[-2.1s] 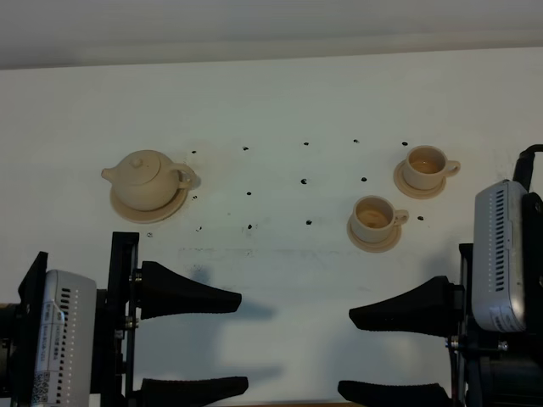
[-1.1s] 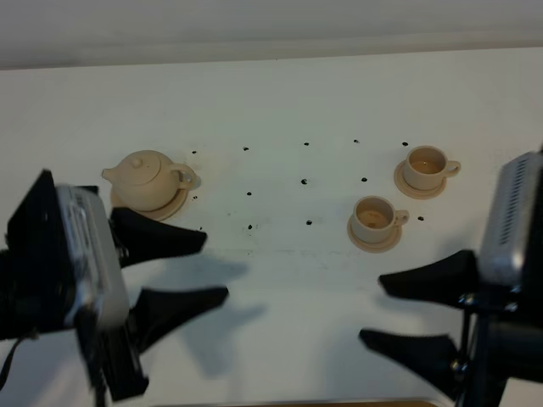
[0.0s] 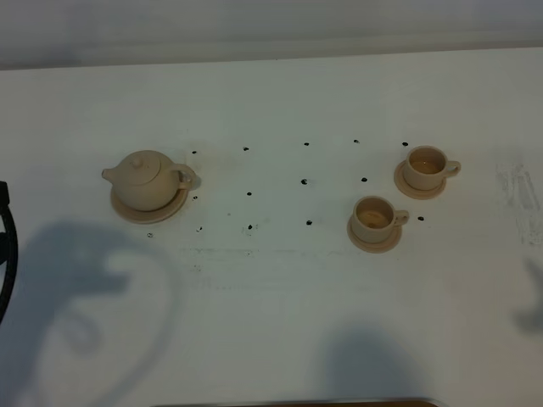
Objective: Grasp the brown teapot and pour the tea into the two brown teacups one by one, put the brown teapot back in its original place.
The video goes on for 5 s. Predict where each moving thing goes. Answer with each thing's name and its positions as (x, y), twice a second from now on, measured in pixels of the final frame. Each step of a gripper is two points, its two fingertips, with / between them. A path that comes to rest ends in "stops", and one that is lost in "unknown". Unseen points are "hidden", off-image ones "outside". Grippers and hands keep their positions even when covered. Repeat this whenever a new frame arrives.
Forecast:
left gripper: outside outside outside outside (75, 129)/(73, 141) (152, 136)/(149, 150) (178, 137)/(174, 151) (180, 131)/(175, 145) (192, 128)/(188, 139) (196, 141)/(192, 152) (191, 148)/(187, 156)

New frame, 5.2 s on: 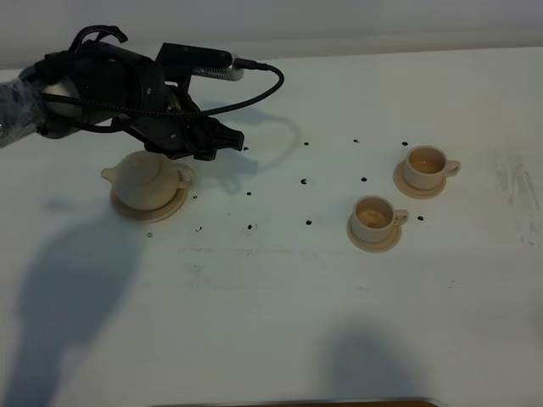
brown teapot: (147, 180) (147, 180) (147, 181) (150, 183) (152, 184) (153, 185) (154, 186) (156, 187) (157, 189) stops
large round brown coaster: (149, 192) (149, 192) (149, 192) (152, 193) (153, 193) (155, 194) (156, 194) (159, 195) (162, 197) stops
left gripper: (190, 150)/(186, 158) (188, 158)/(184, 164) (186, 166)/(182, 171) (186, 177)/(181, 181) (189, 183)/(183, 188) (189, 191)/(183, 196) (190, 193)/(183, 198) (185, 202)/(178, 206) (173, 213)/(166, 214) (168, 219)/(161, 218) (160, 223)/(153, 220)

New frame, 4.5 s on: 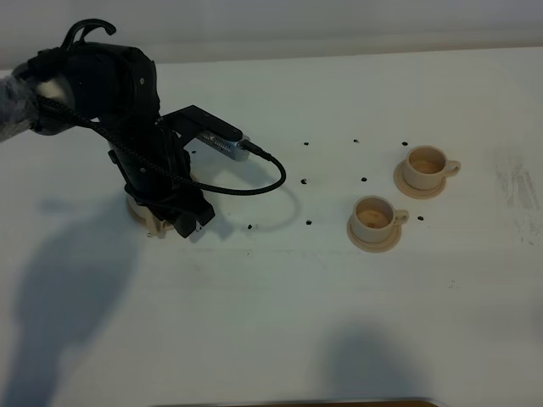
left gripper: (168, 219)/(160, 218) (160, 223)/(152, 220) (149, 225)/(139, 220) (144, 226)/(129, 218) (141, 228)/(120, 216) (145, 229)/(120, 217) (148, 227)/(120, 216) (142, 225)/(115, 212) (134, 219)/(109, 206) (129, 214)/(105, 200) (134, 212)/(115, 200)

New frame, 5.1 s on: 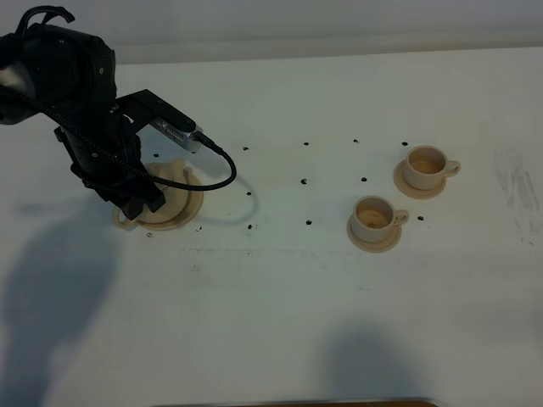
brown teapot: (156, 192) (156, 192) (156, 192) (156, 192) (156, 192) (156, 192) (156, 192) (156, 192) (152, 184) (159, 181) (205, 169)
left gripper: (136, 212)/(118, 201) (133, 214)/(120, 205) (132, 215)/(122, 208) (132, 216)/(122, 209) (132, 217)/(122, 209) (132, 216)/(122, 209) (132, 218)/(124, 211) (130, 217)/(124, 211) (124, 205)/(119, 198) (130, 199)/(124, 192) (174, 179)/(171, 171)

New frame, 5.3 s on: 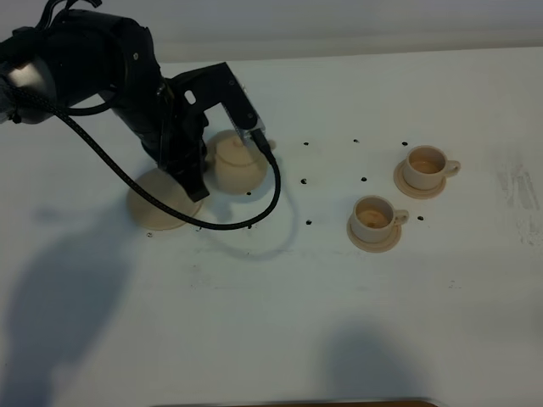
brown teapot: (236, 162) (261, 161) (280, 163) (295, 168) (310, 170) (322, 172) (322, 176) (325, 173) (328, 173) (330, 171) (332, 170)
left gripper: (204, 165)/(202, 158) (227, 164)/(226, 156) (245, 163)/(245, 155) (259, 162)/(260, 155) (273, 162)/(274, 154) (284, 162)/(286, 154) (285, 164)/(288, 156) (289, 159)/(292, 152) (294, 157)/(297, 149) (297, 153)/(300, 146) (301, 151)/(305, 144)

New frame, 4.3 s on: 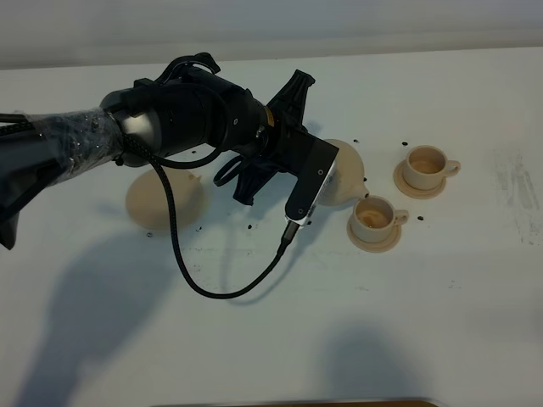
brown teapot: (329, 171) (331, 170) (333, 169) (336, 168) (339, 167) (340, 165) (342, 164) (345, 164) (348, 164) (349, 162) (349, 160)
left gripper: (295, 154)/(299, 147) (299, 152)/(303, 144) (303, 149)/(307, 142) (307, 147)/(311, 140) (310, 145)/(314, 138) (313, 142)/(317, 136) (315, 141)/(319, 134) (318, 141)/(323, 134) (322, 141)/(327, 134) (323, 139)/(328, 132) (323, 136)/(328, 129)

